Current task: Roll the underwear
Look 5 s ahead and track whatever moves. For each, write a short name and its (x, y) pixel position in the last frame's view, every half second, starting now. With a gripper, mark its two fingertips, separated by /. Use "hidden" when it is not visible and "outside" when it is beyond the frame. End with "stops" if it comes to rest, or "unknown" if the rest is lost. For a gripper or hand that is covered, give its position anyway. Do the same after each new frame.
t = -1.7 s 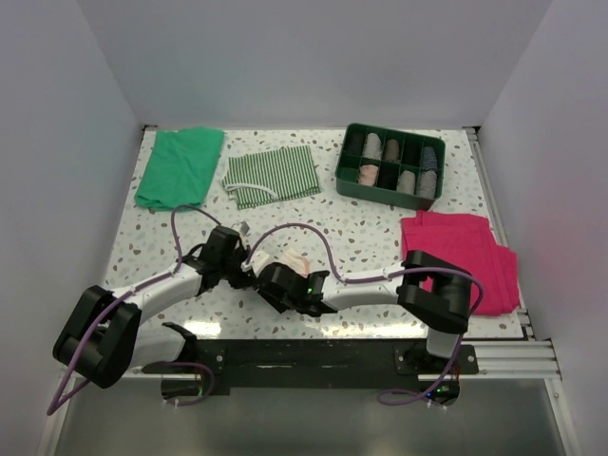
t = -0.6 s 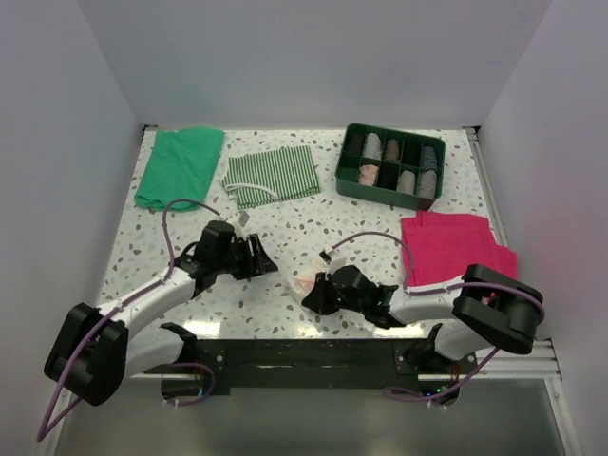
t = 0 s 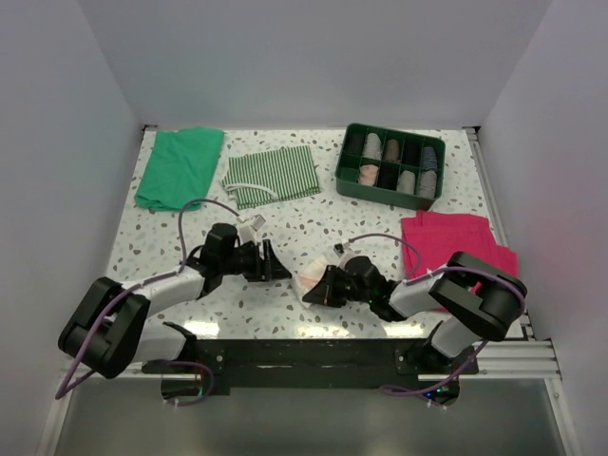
robot's left gripper: (280, 274)/(291, 274) (287, 276)/(296, 276) (295, 276)/(295, 276) (296, 275)/(296, 275) (294, 275)/(294, 275) (294, 275)/(294, 275) (294, 275)/(294, 275) (295, 274)/(295, 274) (287, 268)/(297, 267) (280, 257)/(294, 256) (287, 265)/(300, 266)
robot's right gripper: (305, 298)/(305, 298) (304, 298)/(305, 298) (304, 297)/(304, 297) (298, 281)/(312, 278) (302, 300)/(316, 289) (293, 300)/(306, 287) (297, 299)/(308, 287) (303, 299)/(308, 294) (305, 299)/(307, 298) stops

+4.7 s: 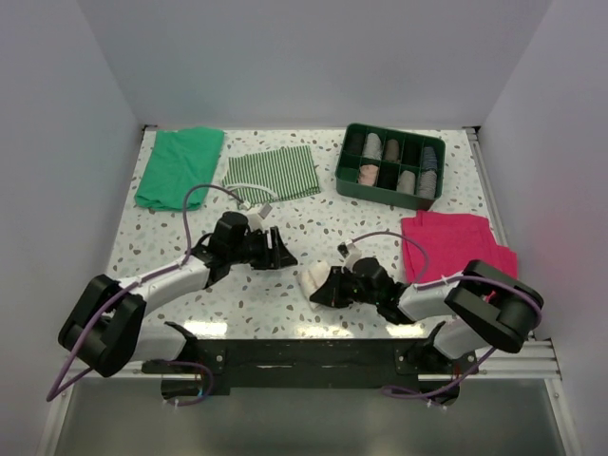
robot's left gripper: (283, 261)/(296, 261) (290, 268)/(302, 269) (294, 271)/(305, 272) (305, 271)/(315, 272) (313, 275)/(314, 276) (313, 270)/(313, 270) (302, 271)/(302, 271) stops
robot's right gripper: (311, 298)/(313, 298) (310, 300)/(310, 300) (316, 295)/(317, 295) (320, 296)/(321, 297) (320, 297)/(321, 297) (317, 292)/(337, 289) (304, 300)/(326, 284) (303, 297)/(322, 279) (297, 297)/(310, 284) (298, 299)/(313, 284) (303, 295)/(318, 279)

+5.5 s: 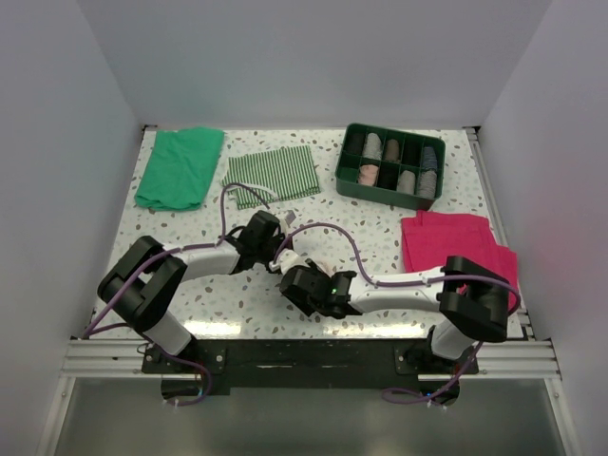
robot's left gripper: (301, 271)/(301, 271) (301, 271)/(301, 271) (287, 266)/(298, 266) (273, 255)/(287, 254) (281, 259)/(294, 260) (283, 262)/(296, 263) (290, 264)/(301, 266) (298, 266)/(298, 266) (294, 264)/(294, 264) stops
robot's right gripper: (304, 298)/(317, 284) (311, 294)/(316, 288) (309, 292)/(310, 291) (306, 292)/(307, 291) (305, 290)/(306, 290) (306, 288)/(307, 288) (306, 288)/(306, 289) (308, 286)/(313, 287) (306, 281)/(321, 274) (299, 292)/(314, 281) (290, 291)/(305, 279)

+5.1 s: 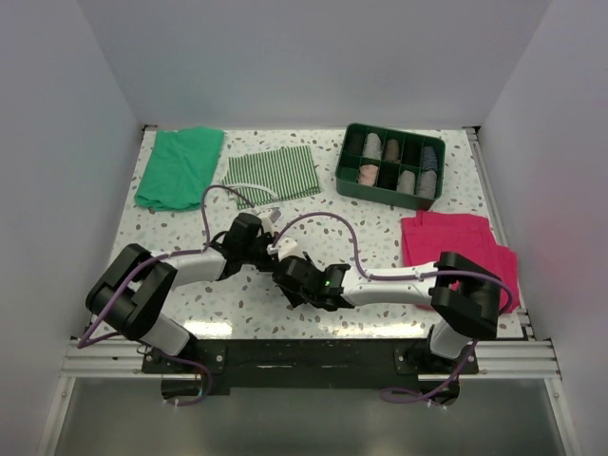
robot's left gripper: (292, 266)/(292, 266) (292, 265)/(292, 265) (289, 265)/(294, 265) (278, 251)/(290, 250) (281, 256)/(292, 257) (289, 261)/(299, 262) (295, 265)/(301, 265) (300, 266)/(300, 266) stops
robot's right gripper: (292, 290)/(305, 280) (299, 289)/(307, 282) (303, 287)/(305, 286) (302, 287)/(303, 286) (304, 289)/(305, 289) (304, 291)/(305, 291) (303, 292)/(304, 292) (306, 286)/(317, 284) (296, 286)/(312, 277) (299, 296)/(314, 286) (301, 290)/(305, 288)

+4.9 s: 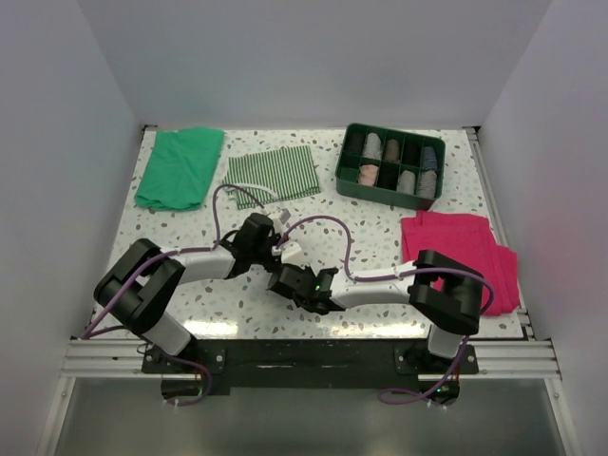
white and pink underwear: hidden hidden (335, 253) (343, 204) (344, 171) (347, 174) (347, 175) (347, 176) (345, 176) stops
robot's left gripper: (300, 268)/(300, 268) (280, 258)/(295, 257) (265, 247)/(283, 246) (265, 250)/(282, 249) (266, 257)/(282, 256) (266, 260)/(283, 259) stops
robot's right gripper: (301, 290)/(306, 288) (313, 291)/(317, 289) (334, 253)/(339, 252) (349, 190)/(354, 190) (345, 166)/(349, 166) (349, 165)/(353, 165) (347, 177)/(351, 176) (347, 178)/(351, 177) (345, 177)/(352, 176) (340, 168)/(356, 168) (339, 173)/(349, 172)

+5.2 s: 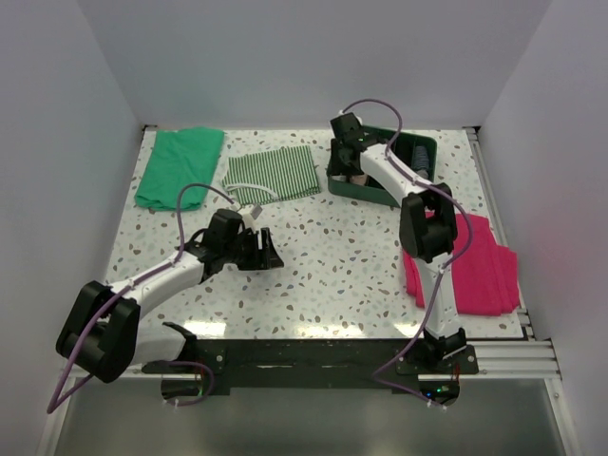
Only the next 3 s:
robot's left gripper: (266, 264)/(282, 263) (266, 264)/(282, 264) (266, 262)/(282, 261) (266, 259)/(282, 259) (264, 252)/(281, 253) (252, 237)/(277, 238) (229, 226)/(260, 227)
robot's right gripper: (339, 173)/(351, 172) (339, 153)/(339, 153) (338, 170)/(338, 170) (334, 171)/(335, 171) (336, 148)/(344, 148) (355, 201)/(383, 200) (369, 233)/(401, 234)

